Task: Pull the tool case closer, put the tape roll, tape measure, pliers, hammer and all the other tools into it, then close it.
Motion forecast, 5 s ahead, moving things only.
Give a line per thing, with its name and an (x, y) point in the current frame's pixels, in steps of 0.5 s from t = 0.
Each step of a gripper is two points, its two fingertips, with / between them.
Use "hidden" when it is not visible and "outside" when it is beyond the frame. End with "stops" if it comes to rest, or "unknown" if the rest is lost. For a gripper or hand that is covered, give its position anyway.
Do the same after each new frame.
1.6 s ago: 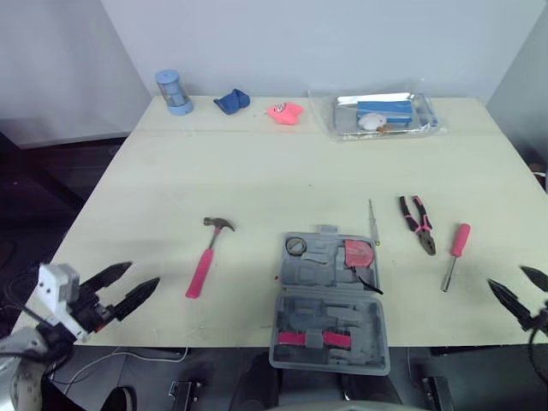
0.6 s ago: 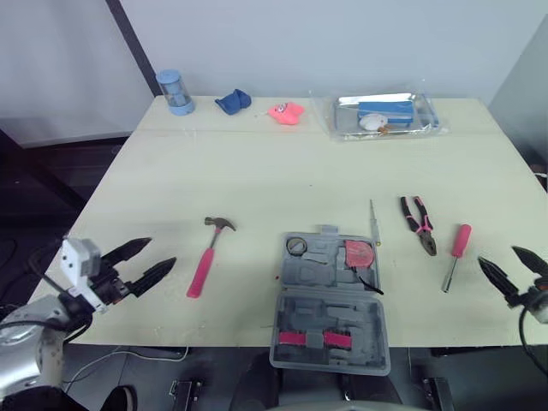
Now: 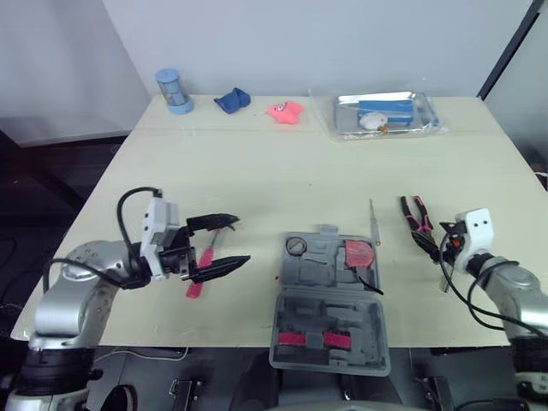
pink and black pliers: (420, 224) (420, 224) (420, 223) (421, 220) (387, 232) (348, 255) (327, 268) (317, 270) (312, 271) stops
left gripper: (240, 219)/(251, 256) (249, 220)/(257, 262) (258, 221)/(262, 267) (262, 224)/(264, 272) (252, 229)/(251, 278) (242, 237)/(238, 287) (237, 245)/(231, 295) stops
right gripper: (411, 232)/(439, 223) (414, 235)/(435, 228) (417, 237)/(431, 232) (421, 235)/(430, 231) (398, 247)/(403, 238) (364, 264)/(367, 254) (343, 272)/(345, 264) (334, 274)/(335, 266) (324, 278)/(325, 259) (308, 274)/(311, 246) (322, 273)/(322, 259)

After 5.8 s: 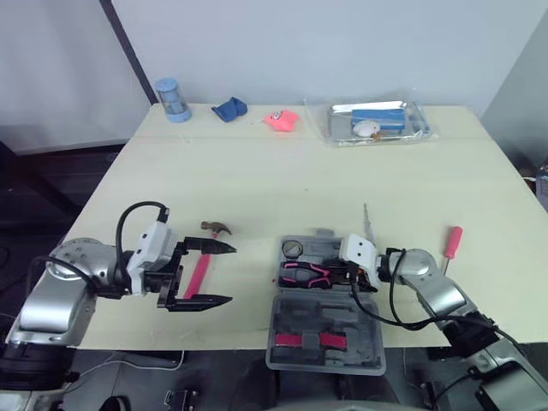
pink and black pliers: (313, 276) (318, 275) (319, 275) (319, 275) (319, 275) (319, 275) (319, 275) (319, 275) (320, 272) (320, 266) (320, 259)
grey tool case: (327, 306) (328, 305) (328, 305) (328, 305) (328, 305) (328, 305) (328, 305) (329, 305) (330, 303) (329, 295) (329, 286)
black tape roll: (292, 249) (294, 248) (295, 247) (295, 247) (295, 247) (295, 247) (295, 247) (295, 247) (296, 245) (296, 240) (296, 234)
pink tape measure: hidden (357, 254) (357, 254) (357, 254) (357, 254) (357, 254) (357, 254) (358, 254) (358, 252) (358, 246) (357, 241)
left gripper: (237, 250)/(233, 298) (184, 241)/(199, 272) (132, 278)/(158, 294) (147, 277)/(170, 296) (211, 269)/(221, 288) (246, 292)/(246, 295) (260, 294)/(260, 297) (274, 293)/(274, 296) (284, 288)/(284, 290) (285, 281)/(285, 283) (287, 274)/(285, 276)
right gripper: (321, 274)/(322, 264) (400, 245)/(408, 237) (488, 287)/(521, 275) (477, 304)/(505, 290) (423, 296)/(436, 280) (387, 298)/(388, 295) (380, 297)/(380, 295) (374, 297)/(375, 295) (372, 295)/(373, 292) (370, 288)/(371, 285) (369, 280)/(370, 278)

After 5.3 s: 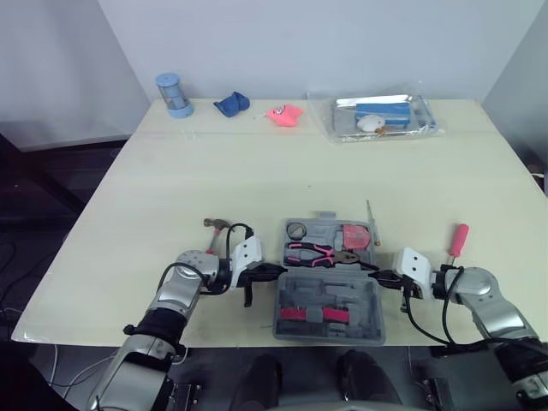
pink and black pliers: (320, 255) (319, 252) (318, 250) (316, 249) (314, 248) (312, 247) (310, 246) stops
grey tool case: (329, 282) (328, 277) (327, 274) (325, 273) (323, 272) (320, 270) (319, 269) stops
black tape roll: (296, 231) (294, 229) (292, 227) (291, 226) (290, 225) (287, 224) (285, 223) stops
pink tape measure: (356, 237) (353, 232) (351, 230) (350, 230) (348, 229) (345, 228) (343, 226) stops
left gripper: (288, 270)/(286, 272) (287, 267)/(285, 269) (286, 264)/(284, 267) (284, 263)/(282, 265) (283, 262)/(281, 265) (280, 261)/(278, 263) (279, 260)/(277, 262) stops
right gripper: (368, 276)/(369, 273) (366, 270)/(367, 268) (364, 267)/(365, 265) (362, 266)/(364, 265) (360, 265)/(362, 264) (358, 263)/(360, 261) (356, 261)/(358, 260) stops

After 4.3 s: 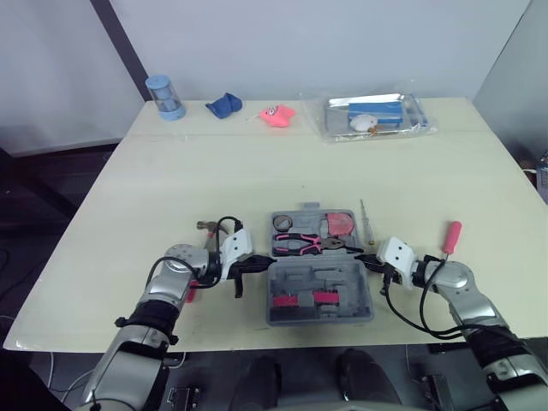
clear tester screwdriver: (367, 224) (367, 224) (367, 224) (370, 225) (372, 226) (372, 226) (372, 226) (372, 226) (374, 225) (376, 223) (379, 220)
left gripper: (277, 259)/(275, 262) (276, 259)/(274, 262) (271, 262)/(270, 265) (242, 253)/(242, 256) (195, 251)/(202, 255) (115, 281)/(147, 290) (138, 258)/(168, 273) (194, 232)/(215, 263) (225, 223)/(240, 264) (233, 218)/(248, 261) (242, 213)/(255, 257)
right gripper: (354, 258)/(355, 256) (353, 259)/(355, 257) (358, 261)/(360, 258) (395, 258)/(397, 256) (446, 266)/(454, 262) (508, 308)/(541, 298) (478, 284)/(510, 271) (408, 240)/(438, 226) (377, 223)/(400, 213) (378, 224)/(393, 217) (378, 226)/(385, 222)

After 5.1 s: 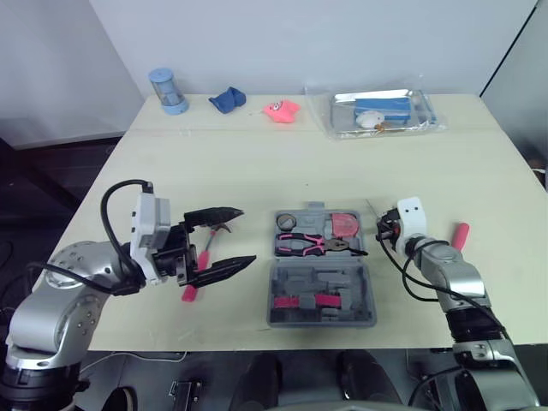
clear tester screwdriver: (379, 220) (403, 261) (400, 276) (400, 281) (401, 284) (403, 285) (404, 282) (406, 276) (408, 271) (407, 275) (407, 277)
left gripper: (244, 212)/(257, 257) (267, 231)/(272, 285) (278, 238)/(278, 296) (276, 240)/(276, 297) (270, 244)/(271, 299) (266, 249)/(269, 304) (266, 251)/(270, 307) (268, 250)/(271, 307) (270, 249)/(272, 307) (274, 250)/(274, 309) (276, 251)/(276, 310)
right gripper: (378, 226)/(384, 223) (403, 270)/(408, 266) (398, 283)/(405, 279) (402, 279)/(426, 268) (411, 292)/(417, 261) (421, 299)/(396, 266) (420, 293)/(394, 270) (416, 285)/(401, 270) (412, 277)/(409, 269) (406, 277)/(409, 272) (392, 272)/(412, 268)

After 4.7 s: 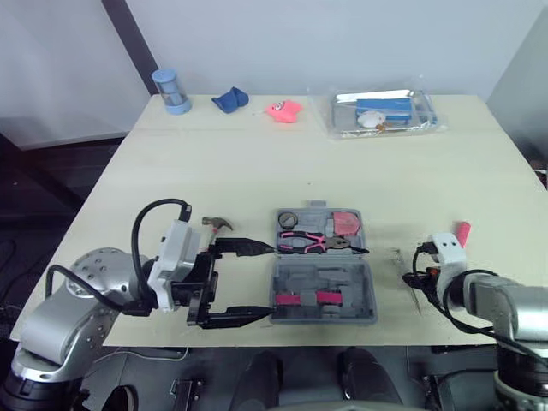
clear tester screwdriver: (407, 278) (407, 276) (404, 275) (405, 275) (399, 270) (389, 263) (364, 260) (324, 262) (315, 268) (309, 267) (303, 266)
left gripper: (276, 250)/(276, 310) (276, 251)/(276, 311) (273, 245)/(271, 304) (274, 244)/(270, 303) (271, 243)/(267, 300) (265, 242)/(262, 297) (253, 245)/(249, 299) (236, 250)/(229, 303) (231, 252)/(225, 303) (230, 255)/(224, 306) (229, 258)/(223, 308)
right gripper: (402, 278)/(407, 275) (385, 267)/(416, 264) (383, 274)/(414, 268) (383, 276)/(415, 270) (383, 273)/(408, 267) (383, 267)/(396, 261) (367, 266)/(371, 259) (327, 265)/(330, 259) (319, 270)/(320, 265) (312, 270)/(314, 264) (306, 270)/(307, 264)

